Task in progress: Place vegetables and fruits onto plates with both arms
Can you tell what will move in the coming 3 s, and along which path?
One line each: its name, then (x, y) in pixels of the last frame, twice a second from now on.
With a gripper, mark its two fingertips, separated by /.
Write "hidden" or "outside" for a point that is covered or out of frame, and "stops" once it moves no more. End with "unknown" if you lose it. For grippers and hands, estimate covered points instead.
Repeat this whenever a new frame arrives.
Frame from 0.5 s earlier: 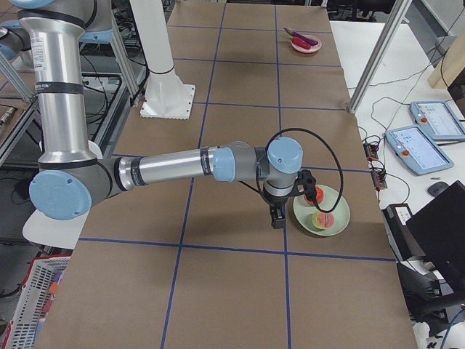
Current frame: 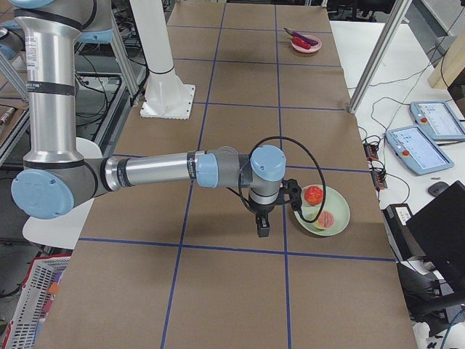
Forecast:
robot's left gripper: outside/(277, 0) outside/(273, 0) outside outside stops
robot's right gripper: (258, 206)/(262, 232) (254, 209)/(254, 235) (249, 215)/(248, 240) (247, 216)/(246, 242) (243, 216)/(242, 242) (245, 212)/(244, 239) (241, 214)/(240, 241)

